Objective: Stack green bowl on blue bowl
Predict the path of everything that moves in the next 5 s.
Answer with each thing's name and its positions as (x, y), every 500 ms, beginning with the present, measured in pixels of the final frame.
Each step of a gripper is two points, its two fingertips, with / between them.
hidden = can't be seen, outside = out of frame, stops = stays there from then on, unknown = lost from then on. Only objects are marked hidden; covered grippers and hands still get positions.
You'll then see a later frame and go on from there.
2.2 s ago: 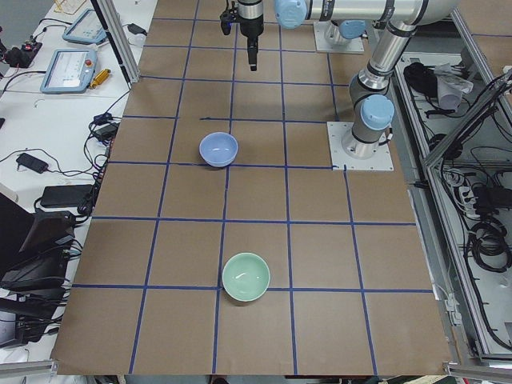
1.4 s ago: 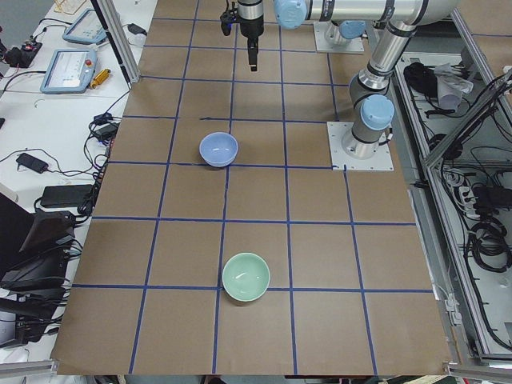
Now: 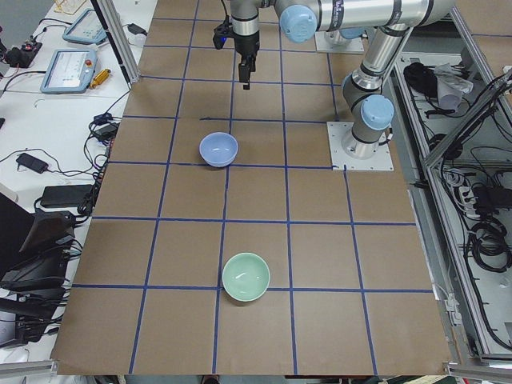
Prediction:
robot's left gripper: (247, 89)/(252, 73) (246, 115)/(254, 97) (244, 150)/(258, 131) (252, 187)/(269, 167) (258, 224)/(278, 206) (256, 251)/(278, 236) (252, 265)/(275, 253) (248, 273)/(271, 261) (249, 276)/(273, 265) (251, 279)/(274, 269) (251, 281)/(272, 272)

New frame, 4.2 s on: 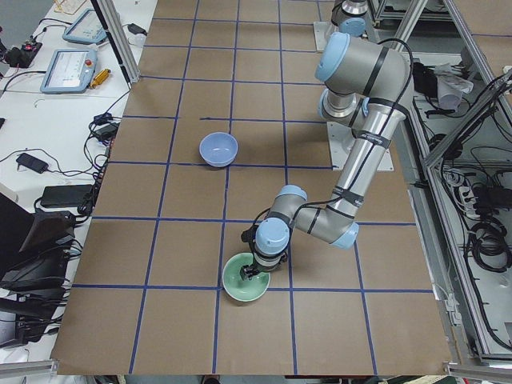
green bowl: (246, 277) (244, 277) (243, 278) (243, 280) (243, 282) (240, 270) (226, 236) (212, 202) (202, 173) (207, 161) (211, 148)
robot's left gripper: (251, 277)/(274, 267) (250, 280)/(274, 270) (254, 281)/(270, 274) (261, 278)/(264, 277) (261, 278)/(264, 277) (263, 271)/(265, 270) (255, 249)/(256, 248) (234, 208)/(236, 208) (218, 154)/(219, 154) (220, 129)/(221, 128) (226, 134)/(228, 133)

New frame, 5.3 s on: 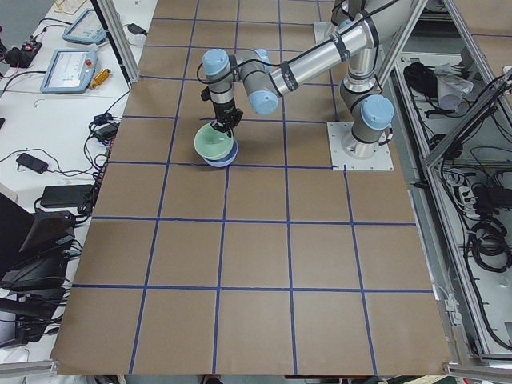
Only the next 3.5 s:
robot's left gripper: (230, 137)/(231, 136) (231, 135)/(234, 134) (224, 129)/(239, 119) (225, 112)/(235, 96) (233, 92)/(236, 75) (242, 78)/(243, 63) (249, 68)/(251, 52) (249, 67)/(251, 51)

